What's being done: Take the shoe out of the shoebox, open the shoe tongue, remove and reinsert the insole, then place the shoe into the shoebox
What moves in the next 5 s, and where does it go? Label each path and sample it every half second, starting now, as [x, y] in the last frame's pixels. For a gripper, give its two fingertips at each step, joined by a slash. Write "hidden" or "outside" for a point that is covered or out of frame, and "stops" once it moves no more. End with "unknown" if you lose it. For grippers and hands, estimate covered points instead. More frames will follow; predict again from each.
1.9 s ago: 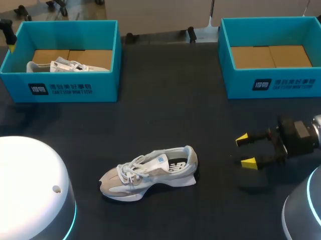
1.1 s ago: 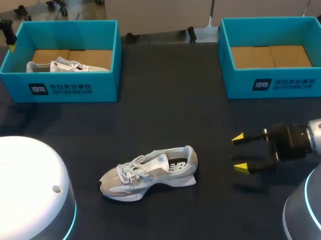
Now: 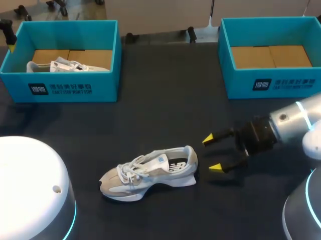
white and beige sneaker: [149, 173] [149, 173] [149, 173] [149, 173] [149, 173] [149, 173] [149, 173] [148, 167] [149, 165] stops
black and blue insole: [154, 173] [154, 173] [154, 173] [154, 173] [154, 173] [154, 173] [154, 172] [153, 167] stops
robot's left gripper: [11, 51]/outside [11, 51]/outside [11, 51]/outside [11, 51]/outside [11, 51]/outside [11, 51]/outside [11, 51]/outside [11, 51]/outside [11, 51]/outside [11, 51]/outside [30, 61]/outside
robot's right gripper: [211, 169]/[205, 146] [197, 170]/[189, 147] [195, 174]/[187, 151] [189, 176]/[180, 154] [186, 179]/[178, 157] [182, 181]/[174, 159] [180, 180]/[173, 160] [178, 177]/[175, 157] stops

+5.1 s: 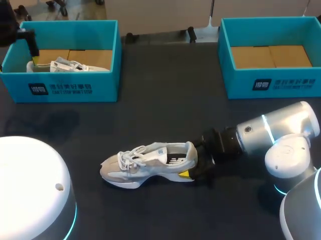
robot's left gripper: [34, 65]/[2, 70] [41, 71]/[12, 82] [61, 88]/[45, 105] [75, 106]/[75, 125] [87, 118]/[104, 133] [99, 131]/[127, 140] [111, 135]/[140, 140] [129, 144]/[158, 148] [139, 148]/[167, 152] [142, 150]/[169, 155] [141, 155]/[163, 160]

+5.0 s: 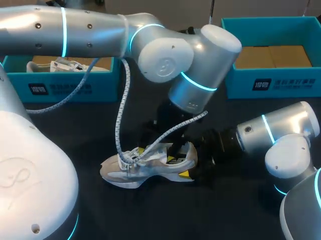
robot's left gripper: [141, 155]/[163, 160] [144, 154]/[157, 157] [148, 152]/[152, 153] [140, 152]/[141, 152] [117, 156]/[118, 156] [112, 167]/[113, 167] [94, 166]/[115, 164] [96, 150]/[121, 149] [108, 135]/[126, 136] [127, 124]/[130, 125] [140, 127]/[140, 127]

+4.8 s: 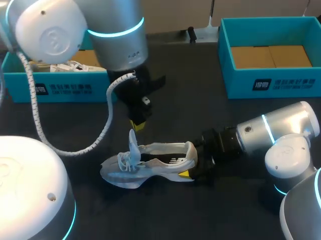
robot's left gripper: [139, 128]/[139, 128] [153, 124]/[154, 125] [156, 131]/[156, 131] [163, 143]/[163, 143] [171, 150]/[171, 150] [167, 158]/[167, 158] [164, 166]/[164, 167] [160, 174]/[160, 174] [161, 167]/[161, 175] [160, 164]/[161, 174] [161, 166]/[161, 167]

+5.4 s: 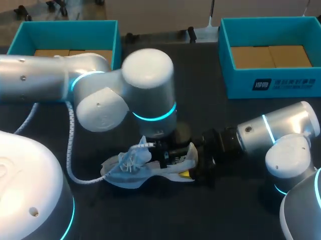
black and blue insole: [153, 165] [154, 162] [154, 161] [154, 163] [154, 163] [155, 160] [155, 156] [155, 155] [155, 155] [155, 154] [157, 152]
robot's left gripper: [163, 163]/[163, 164] [161, 159]/[161, 160] [158, 158]/[158, 159] [159, 159]/[160, 171] [161, 163]/[162, 168] [161, 156]/[162, 157] [158, 151]/[158, 152] [155, 149]/[155, 150] stops

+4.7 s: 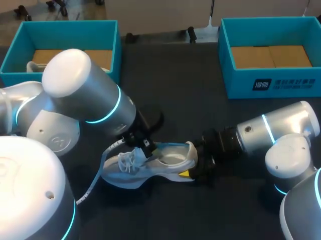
black and blue insole: [155, 154] [159, 151] [166, 149] stops
robot's left gripper: [154, 149]/[155, 150] [159, 148]/[160, 149] [167, 145]/[168, 146] [172, 142]/[172, 142] [170, 142]/[170, 143] [170, 151]/[170, 151] [168, 148]/[171, 155] [168, 134]/[179, 158] [172, 138]/[178, 152] [178, 141]/[178, 141] [172, 132]/[179, 145]

